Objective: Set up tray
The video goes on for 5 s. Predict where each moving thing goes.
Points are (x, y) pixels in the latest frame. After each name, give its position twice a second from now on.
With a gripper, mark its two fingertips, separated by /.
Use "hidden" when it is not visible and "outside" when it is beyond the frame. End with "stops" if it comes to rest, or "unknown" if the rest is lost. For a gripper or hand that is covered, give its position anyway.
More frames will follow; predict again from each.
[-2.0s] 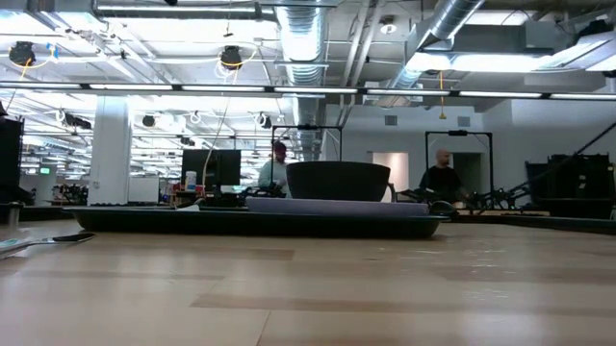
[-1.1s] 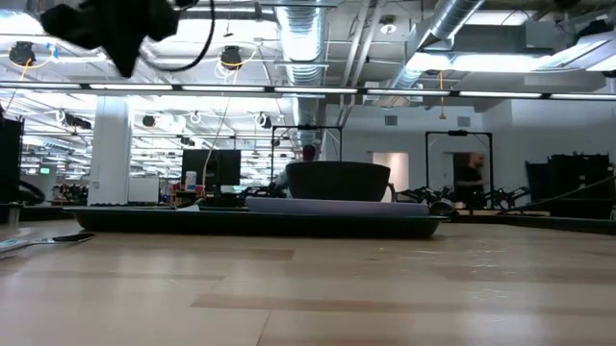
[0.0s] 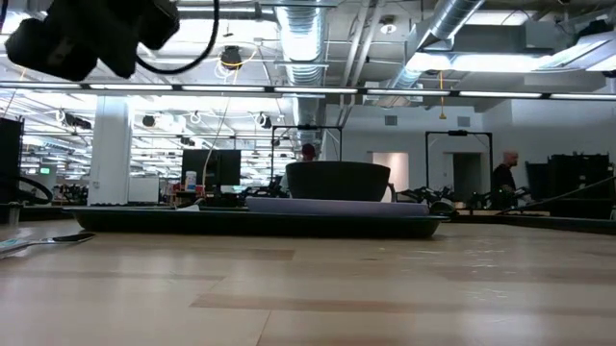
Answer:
utensil with white and teal patterned handle: (29, 244) (29, 244) (29, 244) (29, 244) (29, 244) (29, 244) (29, 244) (29, 250) (30, 259) stops
robot's left gripper: (132, 69)/(133, 69) outside/(23, 91) outside/(6, 169) outside outside outside outside outside outside (21, 130)/(12, 129) (134, 108)/(129, 108)

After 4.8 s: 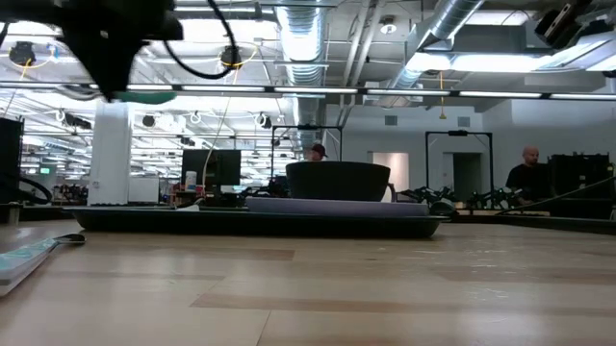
green-handled spoon: (117, 94) (173, 115) (183, 117) (201, 99) (213, 90) (219, 87) (229, 83) (240, 78) (242, 76) (232, 79) (208, 43)
robot's left gripper: (116, 102)/(112, 102) (169, 118)/(165, 118) (182, 120)/(178, 121) (199, 105)/(196, 106) (211, 90)/(208, 91) (214, 91)/(212, 93) (244, 79)/(242, 81) (248, 77)/(245, 79) (248, 70)/(239, 78) (213, 45)/(211, 54) (182, 18)/(188, 24)
robot's right gripper: outside outside (420, 21)/(421, 31) (307, 53)/(308, 62) (258, 74)/(260, 82) (256, 65)/(261, 86) (256, 66)/(261, 88) (258, 74)/(260, 82) (256, 73)/(257, 79) (238, 79)/(240, 85) (203, 35)/(202, 41)

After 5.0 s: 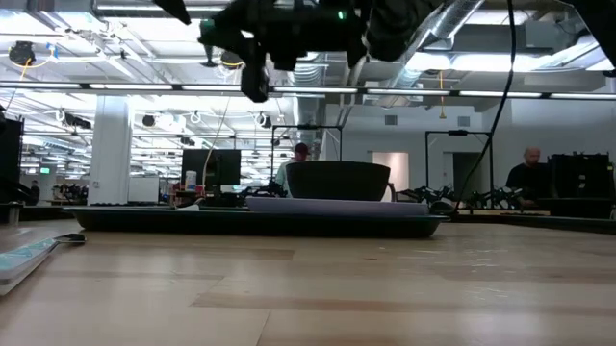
green-handled spoon: (208, 43) (210, 56) (163, 85) (170, 119) (177, 142) (171, 156) (166, 170) (165, 180) (166, 184) (165, 190) (162, 198)
robot's left gripper: (182, 18)/(188, 24) (172, 21)/(178, 27) (146, 26)/(152, 33) (129, 15)/(136, 20) (131, 17)/(138, 22) (134, 18)/(140, 22) stops
robot's right gripper: (203, 35)/(202, 41) (200, 36)/(199, 41) (155, 61)/(153, 66) (155, 92)/(154, 97) (165, 125)/(165, 130) (158, 143)/(157, 148) (144, 157)/(143, 162) (152, 171)/(152, 175) (155, 178)/(155, 188) (149, 172)/(150, 188) (144, 168)/(146, 194)

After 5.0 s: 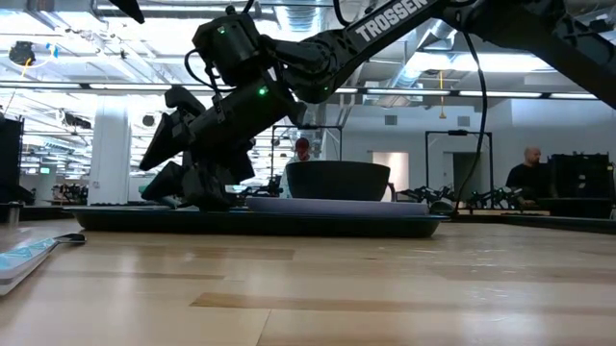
robot's left gripper: (137, 19)/(142, 23) (137, 19)/(142, 23) (139, 21)/(143, 24) (142, 22)/(143, 25) (141, 23)/(142, 25) (112, 45)/(113, 35) (130, 51)/(141, 30) (148, 48)/(162, 25) (146, 55)/(164, 33) (148, 82)/(171, 64) (99, 115)/(141, 102)
robot's right gripper: (144, 168)/(146, 194) (144, 172)/(150, 199) (146, 177)/(152, 204) (144, 183)/(154, 210) (125, 92)/(135, 121) outside/(210, 4) outside outside (495, 5)/(487, 41) (487, 49)/(474, 80) (511, 77)/(494, 105)

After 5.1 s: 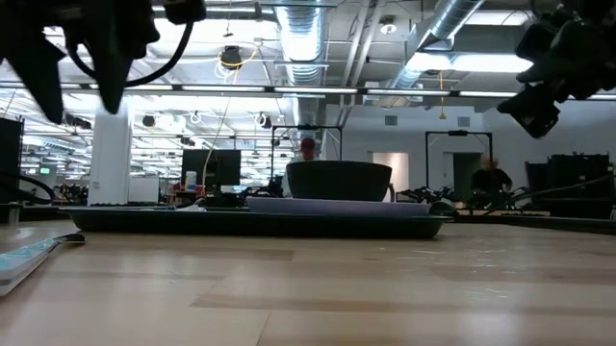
utensil with white and teal patterned handle: (31, 259) (31, 259) (31, 259) (31, 259) (23, 251) (49, 174) (111, 118) (190, 162) (194, 190) (193, 205) (194, 210)
robot's left gripper: (76, 122)/(122, 113) (31, 177)/(94, 174) (40, 249)/(101, 251) outside/(47, 263) (5, 264)/(12, 265) outside (172, 116)/(172, 116) (206, 158)/(207, 158) (197, 185)/(198, 185) (200, 204)/(200, 204) (201, 216)/(202, 216)
robot's right gripper: (514, 81)/(497, 108) (526, 76)/(507, 103) (525, 76)/(507, 103) (525, 75)/(507, 103) (525, 75)/(507, 102) (525, 75)/(507, 103) (525, 76)/(507, 103) (525, 79)/(507, 105) (522, 81)/(505, 107) stops

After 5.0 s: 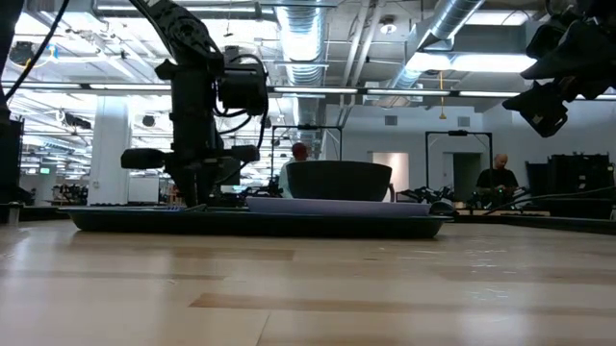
robot's left gripper: (200, 216)/(202, 215) (195, 217)/(206, 216) (201, 187)/(213, 188) (230, 117)/(241, 117) (233, 74)/(243, 74) (272, 37)/(281, 34) (198, 10)/(203, 5) outside outside (85, 23)/(63, 11) (128, 69)/(116, 62)
robot's right gripper: (520, 81)/(505, 107) (522, 84)/(506, 110) (522, 76)/(503, 101) (510, 43)/(492, 64) (498, 53)/(480, 72) (494, 85)/(478, 99) stops

